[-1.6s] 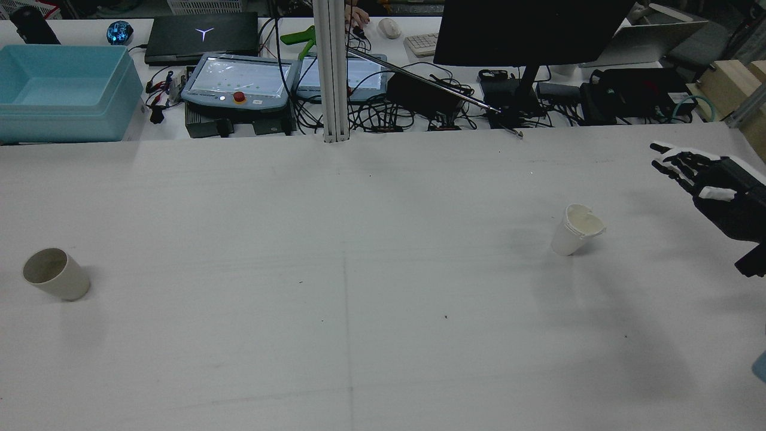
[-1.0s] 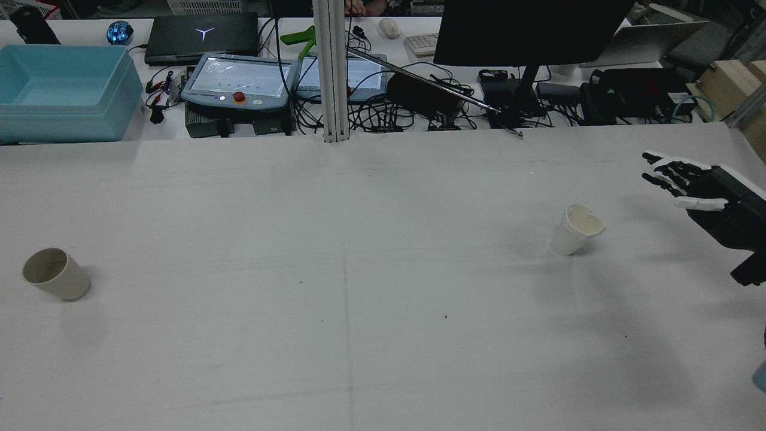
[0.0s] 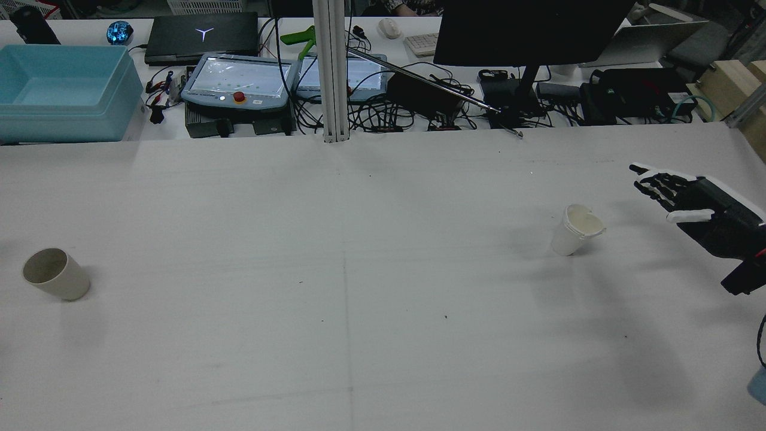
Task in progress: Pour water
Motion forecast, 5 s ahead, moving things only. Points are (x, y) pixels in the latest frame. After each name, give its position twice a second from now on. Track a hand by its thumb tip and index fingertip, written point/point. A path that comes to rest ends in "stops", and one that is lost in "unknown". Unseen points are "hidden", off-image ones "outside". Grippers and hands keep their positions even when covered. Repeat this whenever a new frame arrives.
left robot hand: outside outside outside outside (0, 328)/(11, 220) (18, 323)/(38, 217) (38, 315)/(57, 214) (55, 311)/(69, 213) (75, 312)/(91, 215) (72, 308)/(89, 232) (74, 293)/(82, 240)

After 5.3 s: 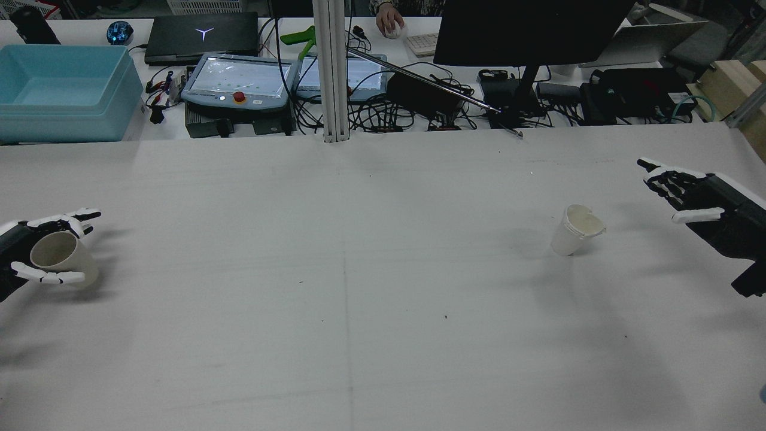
beige paper cup: (65, 260) (60, 251) (54, 248) (36, 255) (12, 267) (4, 271) (18, 271) (85, 264) (203, 240) (236, 229) (177, 231)
white paper cup: (577, 230) (577, 230) (577, 230) (577, 230) (574, 231) (580, 223) (593, 165) (548, 70) (390, 29) (304, 120) (406, 135)
left robot hand: (84, 277)/(84, 235) (80, 267)/(79, 226) (72, 265)/(70, 223) (49, 272)/(47, 230) (23, 284)/(20, 241) (7, 283)/(6, 240) (24, 290)/(27, 242) (100, 287)/(109, 242) (218, 263)/(231, 221) (251, 252)/(264, 209) (189, 253)/(202, 210)
right robot hand: (673, 218)/(637, 160) (678, 235)/(649, 179) (634, 258)/(618, 183) (594, 264)/(580, 193) (566, 261)/(553, 215) (561, 239)/(561, 217) (565, 170)/(571, 134) (511, 75)/(526, 37) (348, 34)/(351, 11) (283, 144)/(269, 88) (381, 152)/(381, 109)

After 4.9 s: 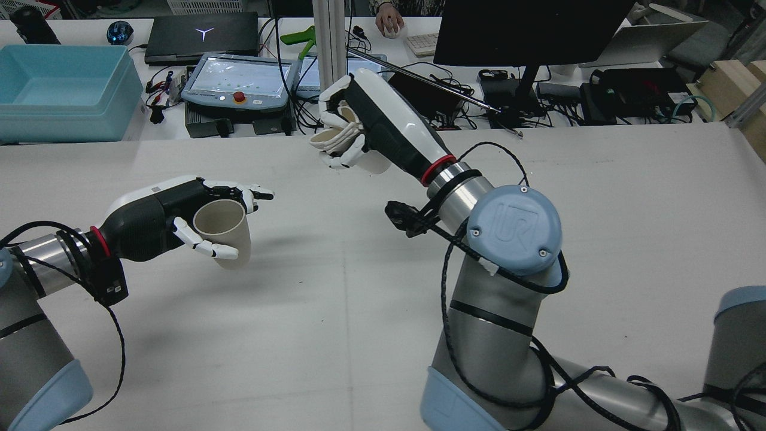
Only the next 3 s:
beige paper cup: (224, 231) (56, 232) hidden hidden hidden hidden hidden
white paper cup: (352, 141) (543, 120) (644, 160) (664, 185) (627, 193) (609, 196) (603, 198)
left robot hand: (237, 254)/(251, 211) (67, 251)/(76, 208) outside outside outside outside outside
right robot hand: (329, 164)/(324, 117) (513, 122)/(525, 89) (615, 153)/(626, 125) (642, 174)/(648, 139) (666, 186)/(654, 134) (667, 182)/(650, 127) (664, 178)/(646, 123)

